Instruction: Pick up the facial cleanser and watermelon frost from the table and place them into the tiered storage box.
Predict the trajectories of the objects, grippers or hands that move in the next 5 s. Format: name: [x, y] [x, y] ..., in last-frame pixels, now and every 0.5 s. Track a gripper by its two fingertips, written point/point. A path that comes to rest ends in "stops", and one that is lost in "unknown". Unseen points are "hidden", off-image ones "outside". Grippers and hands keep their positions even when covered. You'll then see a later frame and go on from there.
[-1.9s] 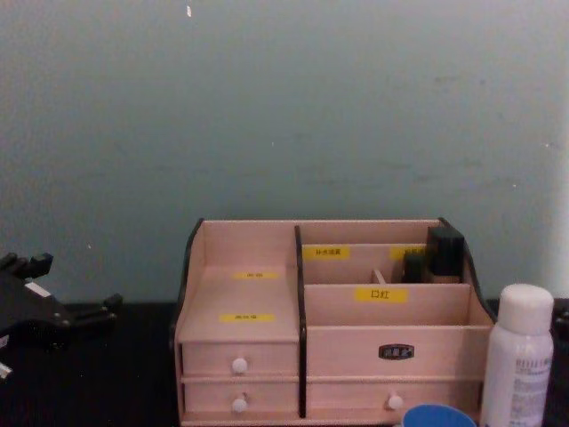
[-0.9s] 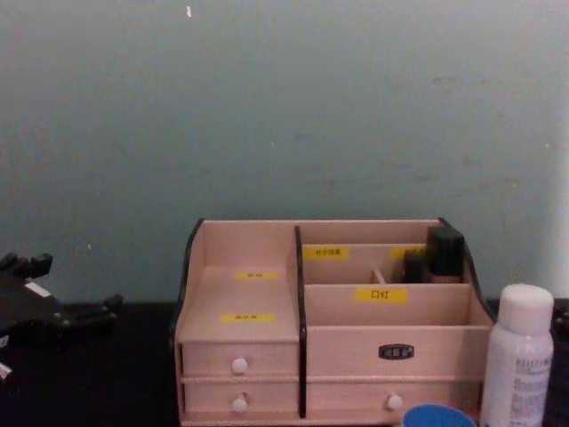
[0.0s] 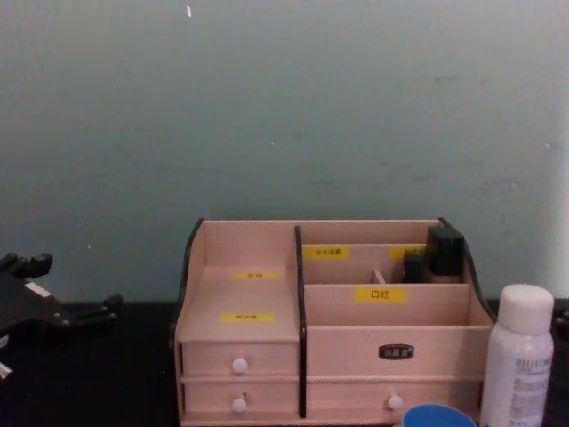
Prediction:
robot's right gripper: [554, 308]/outside [554, 308]/outside [565, 314]/outside outside outside [548, 425]/outside [508, 395]/outside [489, 375]/[551, 342] [480, 370]/[542, 339] [477, 371]/[540, 343] [479, 370]/[538, 343]

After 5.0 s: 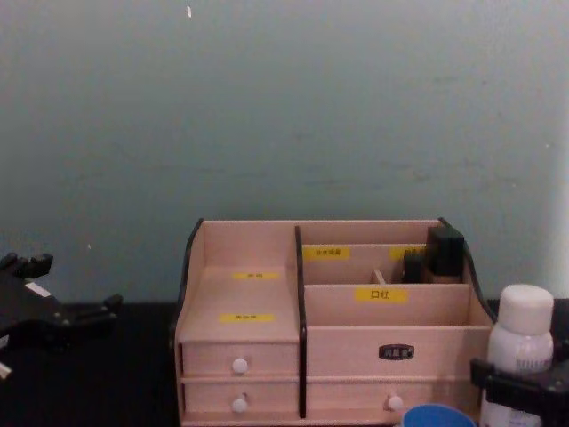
white spray bottle: [517, 369] [524, 367] [531, 363] [539, 330] [514, 243] [457, 195] [410, 178] [381, 188] [363, 197] [357, 221] [357, 245]
robot's right gripper: [479, 370]/[538, 343] [489, 364]/[526, 347] [499, 358]/[537, 341] [518, 318]/[556, 300] [484, 232]/[521, 216] [420, 181]/[456, 169] [377, 167]/[413, 156] [350, 179]/[384, 170] [336, 190]/[370, 181] [330, 214]/[364, 205] [329, 242]/[363, 232]

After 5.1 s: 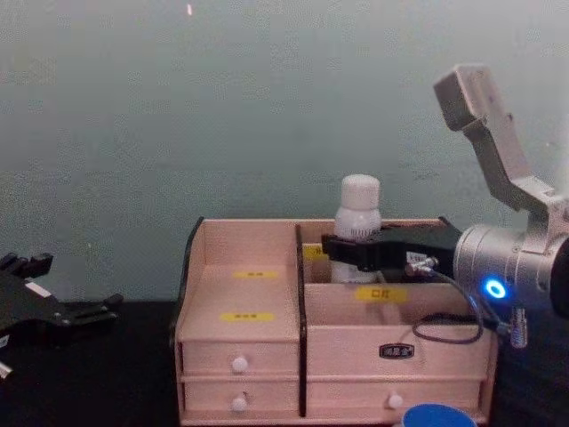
robot's right gripper: [330, 244]/[363, 234] [330, 246]/[363, 235] [320, 249]/[375, 232] [324, 230]/[381, 213] [365, 258]/[422, 237] [412, 327]/[466, 294] [430, 392]/[481, 346] [430, 425]/[478, 376] outside/[474, 394] outside/[472, 403] outside/[472, 410]

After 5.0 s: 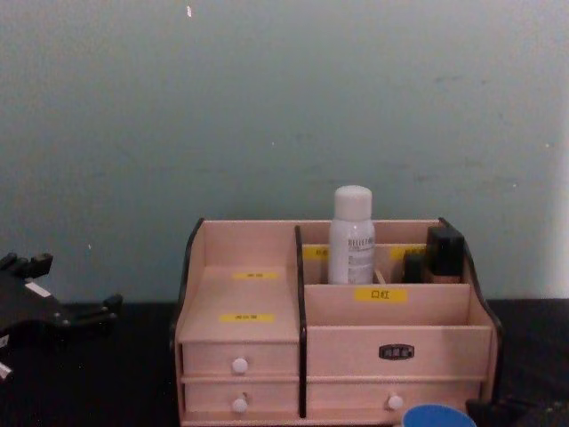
clear jar with blue lid: [437, 424] [437, 424] [437, 424] [430, 396] [400, 312] [352, 255] [297, 227] [264, 242] [256, 262] [257, 270] [256, 273]
robot's right gripper: outside/[472, 410] outside/[469, 413] outside/[464, 416] [427, 407]/[461, 373] [392, 294]/[428, 267] [343, 242]/[381, 220] [281, 213]/[320, 194] [245, 230]/[284, 212] [241, 256]/[279, 238] [244, 260]/[282, 241] [238, 262]/[288, 238]

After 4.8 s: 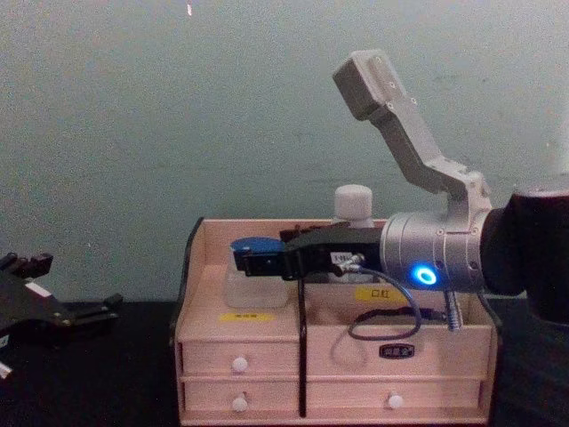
robot's right gripper: [242, 260]/[283, 240] [236, 263]/[290, 237] [239, 226]/[295, 204] [282, 135]/[341, 122] [407, 140]/[468, 132] [494, 174]/[558, 168] [496, 230]/[561, 223] [500, 287]/[566, 276] [505, 321]/outside stops

